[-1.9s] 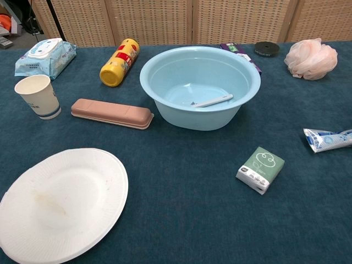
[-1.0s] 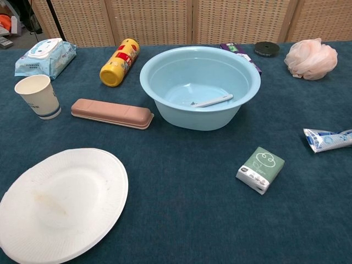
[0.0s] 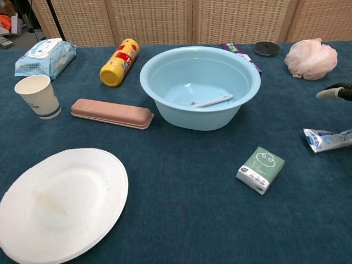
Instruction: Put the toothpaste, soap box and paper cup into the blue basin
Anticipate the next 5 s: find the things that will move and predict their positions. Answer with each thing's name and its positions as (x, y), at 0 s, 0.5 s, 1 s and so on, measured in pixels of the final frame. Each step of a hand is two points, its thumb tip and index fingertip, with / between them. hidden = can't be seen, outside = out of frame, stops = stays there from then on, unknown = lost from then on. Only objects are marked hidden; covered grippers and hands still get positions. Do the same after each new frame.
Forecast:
blue and white toothpaste tube: (337, 139) (337, 139) (338, 140) (351, 151) (351, 151) (351, 135) (351, 100) (313, 75) (261, 72) (239, 74) (217, 83)
right robot hand: (351, 146)/(317, 97) (351, 155)/(322, 111) (351, 157)/(335, 132) (351, 161)/(350, 141) (351, 160)/(351, 140) (351, 144)/(351, 125) (351, 109)/(351, 89) (317, 84)/(310, 64) (264, 81)/(254, 63) (243, 81)/(233, 63) (245, 73)/(228, 50)

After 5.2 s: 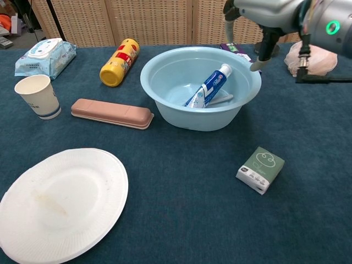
green and white soap box: (260, 170) (260, 170) (260, 170) (260, 170) (260, 170) (260, 170) (262, 173) (269, 179) (279, 175) (290, 152) (296, 78)
right robot hand: (252, 69)/(230, 42) (318, 79)/(290, 45) (338, 139)/(294, 86) (304, 170)/(261, 116) (292, 185)/(255, 133) (284, 194)/(249, 143) (282, 197)/(254, 152) (286, 195)/(269, 161) (293, 185)/(285, 158) (304, 162)/(297, 136) (306, 90)/(305, 61)

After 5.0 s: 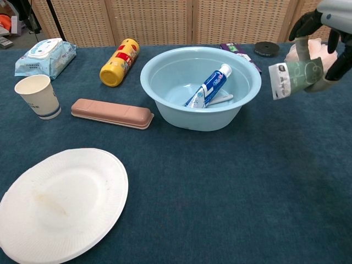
green and white soap box: (296, 78) (254, 73) (219, 83) (213, 104) (221, 108) stops
left robot hand: outside outside outside outside outside outside outside outside (4, 95)/(17, 61) (22, 105)/(47, 76) (33, 105)/(53, 84)
right robot hand: (306, 90)/(305, 61) (266, 83)/(262, 56) (233, 85)/(224, 57) (237, 85)/(216, 44) (287, 82)/(269, 35) (338, 72)/(335, 16) outside outside outside outside outside

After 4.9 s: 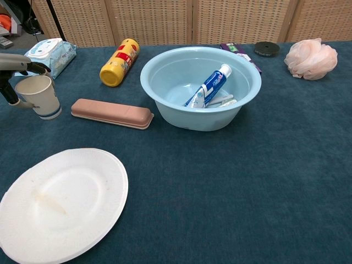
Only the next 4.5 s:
white paper cup: (40, 97) (42, 93) (65, 52) (112, 23) (163, 29) (183, 55) (170, 83) (177, 82) stops
left robot hand: (32, 106)/(54, 85) (37, 101)/(51, 82) (59, 61)/(73, 41) (107, 34)/(115, 11) (159, 43)/(164, 18) (180, 66)/(190, 37) (157, 75)/(175, 36) (96, 74)/(118, 30) outside outside

